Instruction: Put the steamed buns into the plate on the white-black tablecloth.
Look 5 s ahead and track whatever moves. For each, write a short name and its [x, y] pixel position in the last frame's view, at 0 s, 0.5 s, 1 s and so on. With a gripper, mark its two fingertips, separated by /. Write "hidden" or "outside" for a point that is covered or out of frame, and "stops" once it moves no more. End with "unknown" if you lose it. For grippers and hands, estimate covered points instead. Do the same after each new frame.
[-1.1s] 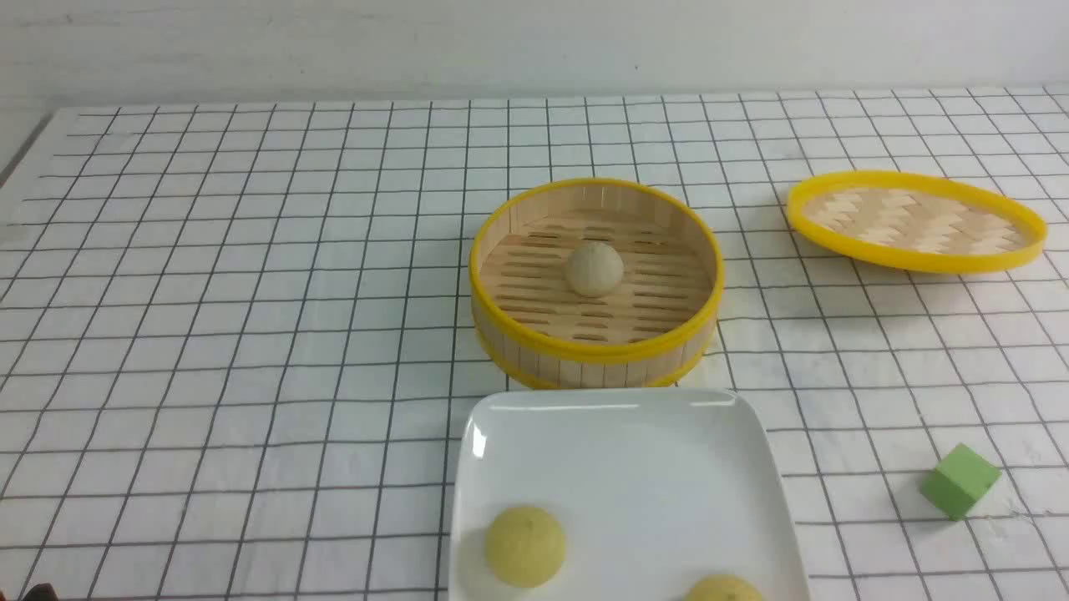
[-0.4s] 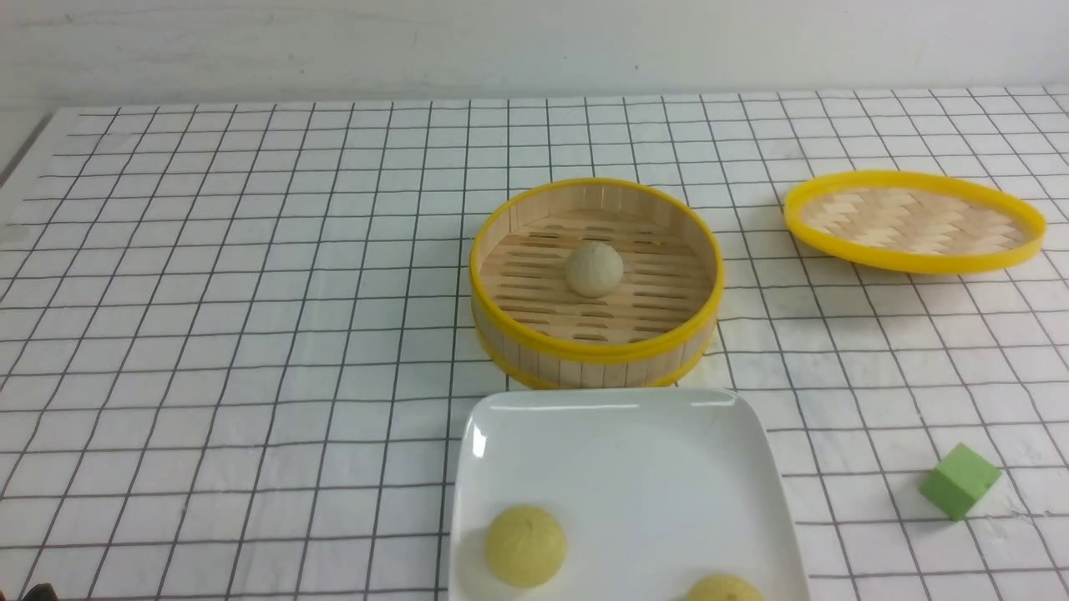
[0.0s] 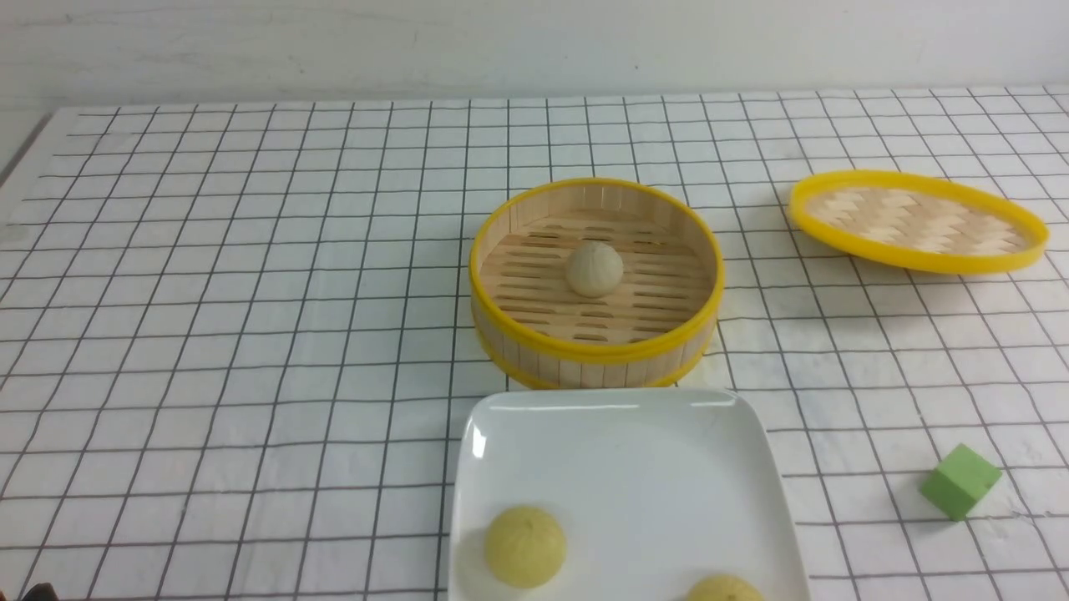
white steamed bun: [595, 269] [595, 269] [595, 269] [595, 269] [599, 279] [633, 359] [667, 438] [701, 512] stops
robot's left gripper: outside [94, 571]/[94, 543] outside outside outside outside outside outside/[143, 598] outside/[125, 599] [103, 598]/[103, 598] [93, 594]/[94, 594]
robot's right gripper: outside outside outside [907, 489]/[912, 489] [613, 285]/[657, 274] [605, 271]/[608, 270] [683, 475]/[690, 473] [752, 429]/[791, 414] [1026, 428]/[1026, 428] [1041, 402]/[1042, 401] outside

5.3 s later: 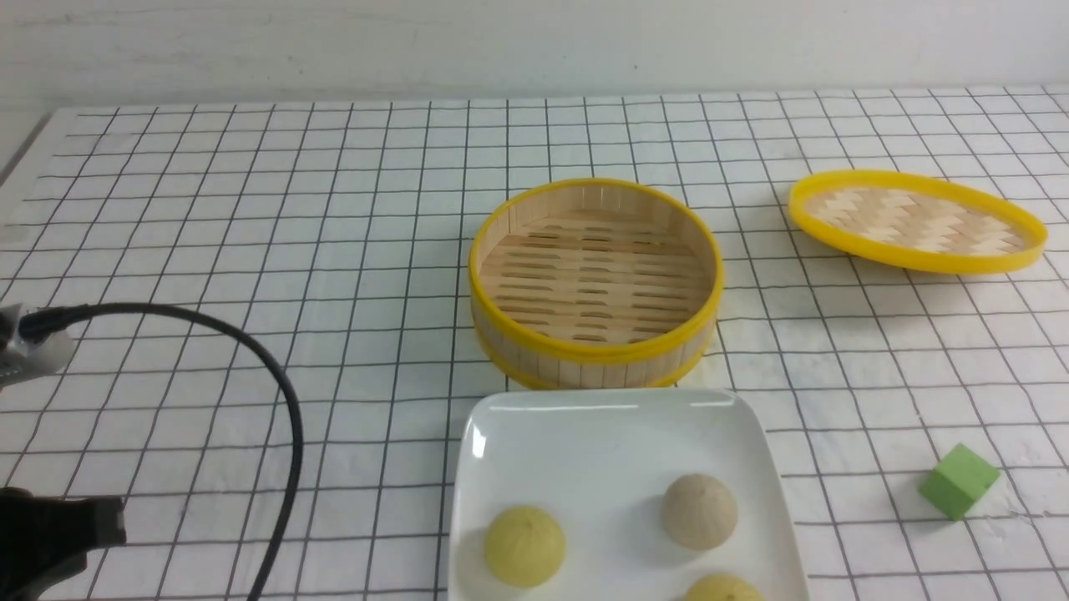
robot's left gripper: [66, 552]/[69, 552] [71, 554]/[74, 553] [68, 554]/[72, 553] outside/[1, 562] outside outside outside stops

